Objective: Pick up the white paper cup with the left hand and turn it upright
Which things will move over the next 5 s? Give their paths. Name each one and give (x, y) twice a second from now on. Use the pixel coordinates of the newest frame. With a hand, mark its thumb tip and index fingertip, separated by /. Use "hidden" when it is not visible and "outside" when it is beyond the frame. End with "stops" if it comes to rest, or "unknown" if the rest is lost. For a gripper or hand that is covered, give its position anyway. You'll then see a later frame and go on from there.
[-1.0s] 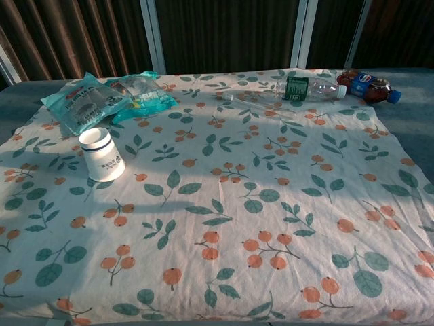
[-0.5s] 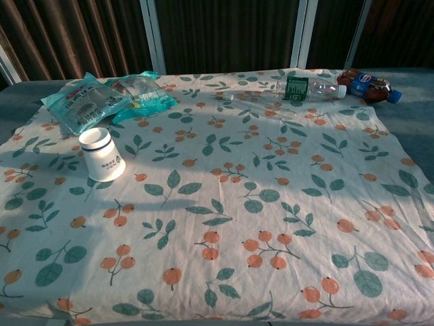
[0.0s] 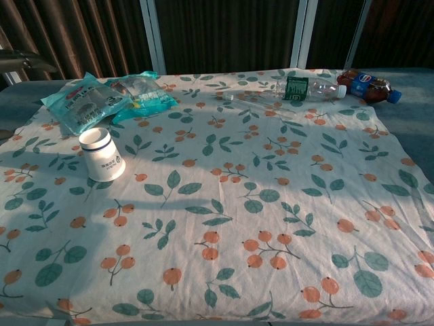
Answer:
white paper cup: (102, 156) (102, 156) (102, 156) (103, 155) (103, 153) (108, 147) (111, 141) (102, 151) (102, 161) stops
left robot hand: (13, 133)/(56, 70) (76, 157)/(121, 113) (87, 164)/(131, 130) (87, 160)/(128, 131) (89, 155)/(122, 134) (94, 149)/(119, 134) (98, 147)/(118, 126) (90, 159)/(106, 128) (88, 166)/(111, 124) (91, 166)/(127, 126) (99, 171)/(131, 140)

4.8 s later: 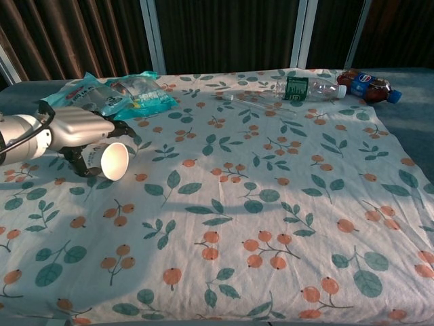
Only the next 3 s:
white paper cup: (102, 161) (102, 160) (115, 132) (66, 111) (68, 141) (63, 145) (63, 145)
left robot hand: (100, 170)/(135, 136) (98, 172)/(125, 147) (111, 140)/(128, 117) (66, 118)/(62, 86) (72, 147)/(68, 109) (50, 116)/(43, 70) outside

